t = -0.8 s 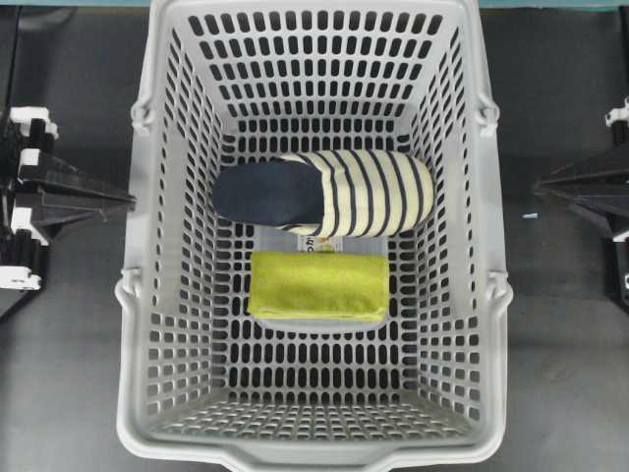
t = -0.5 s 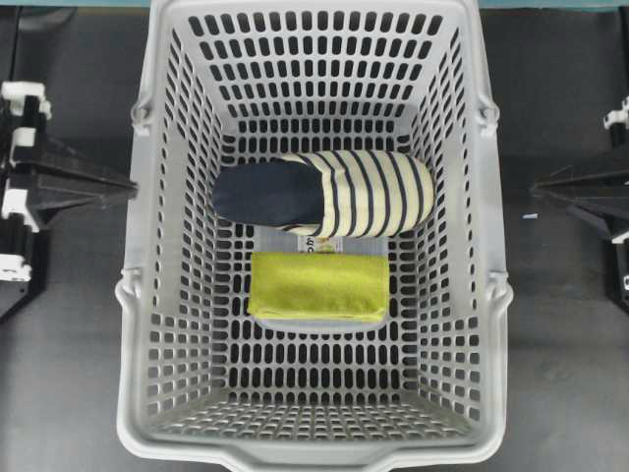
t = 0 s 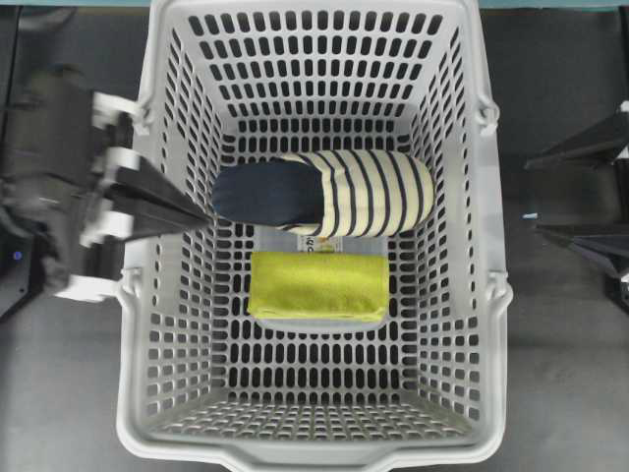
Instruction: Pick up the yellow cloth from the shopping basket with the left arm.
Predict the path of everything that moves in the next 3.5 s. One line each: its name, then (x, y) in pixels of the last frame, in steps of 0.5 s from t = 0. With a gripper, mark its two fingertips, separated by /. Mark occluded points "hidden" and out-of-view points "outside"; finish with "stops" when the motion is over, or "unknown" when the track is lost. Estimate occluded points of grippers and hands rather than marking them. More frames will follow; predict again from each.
yellow cloth: (318, 286) (318, 286) (318, 286) (318, 286) (317, 286) (316, 284) (314, 276) (313, 271)
robot's left gripper: (228, 214)/(227, 222) (317, 219)/(309, 297) (354, 271)/(344, 342) (361, 266)/(351, 340) (344, 256)/(338, 325) (334, 264)/(328, 320) (333, 286)/(330, 305) (355, 251)/(353, 275)

